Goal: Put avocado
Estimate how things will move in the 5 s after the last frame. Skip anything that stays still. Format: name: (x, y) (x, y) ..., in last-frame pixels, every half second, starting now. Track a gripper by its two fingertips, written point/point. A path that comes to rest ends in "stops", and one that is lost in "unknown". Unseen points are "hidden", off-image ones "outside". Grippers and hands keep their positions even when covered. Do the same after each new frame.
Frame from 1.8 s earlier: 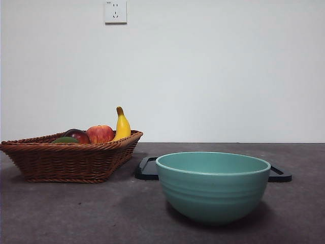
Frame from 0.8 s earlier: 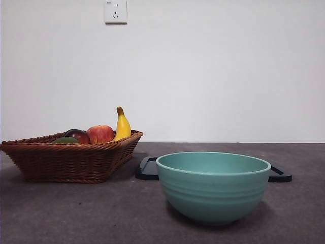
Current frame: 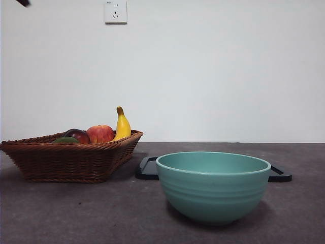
green avocado: (65, 150) (65, 150) (65, 148) (83, 114) (158, 93) (197, 152) (207, 179) (213, 182) stops
left gripper: (28, 6)/(63, 0) (40, 104)/(82, 98) (54, 152)/(89, 150) (74, 119)/(101, 117) (148, 95)/(180, 94) (187, 156)/(223, 157) (196, 153)/(237, 149) (178, 98)/(219, 83) (87, 39)/(117, 12) (49, 49)/(75, 3) (49, 47)/(73, 0)
right gripper: outside outside outside outside outside outside outside outside outside (271, 56)/(303, 85) (227, 151)/(251, 157)

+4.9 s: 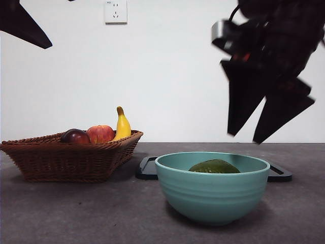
green avocado: (214, 182) (209, 182) (200, 182) (198, 115) (203, 136) (202, 150) stops
teal bowl: (212, 188) (208, 187) (200, 187) (194, 116) (202, 137) (202, 152) stops
left gripper: (49, 47)/(73, 0) (49, 47)/(73, 0) (49, 47)/(73, 0) (49, 47)/(73, 0) (49, 47)/(73, 0) (49, 47)/(73, 0) (49, 47)/(73, 0) (49, 47)/(73, 0) (49, 47)/(73, 0) (57, 30)/(65, 19) outside
right gripper: (231, 135)/(256, 143) (225, 163)/(242, 166) (225, 172)/(231, 171) (217, 109)/(222, 109) (223, 133)/(227, 133) (222, 140)/(228, 140) (224, 91)/(237, 93) (250, 0)/(264, 6) (291, 0)/(300, 18) (298, 6)/(303, 13) (298, 7)/(302, 12)

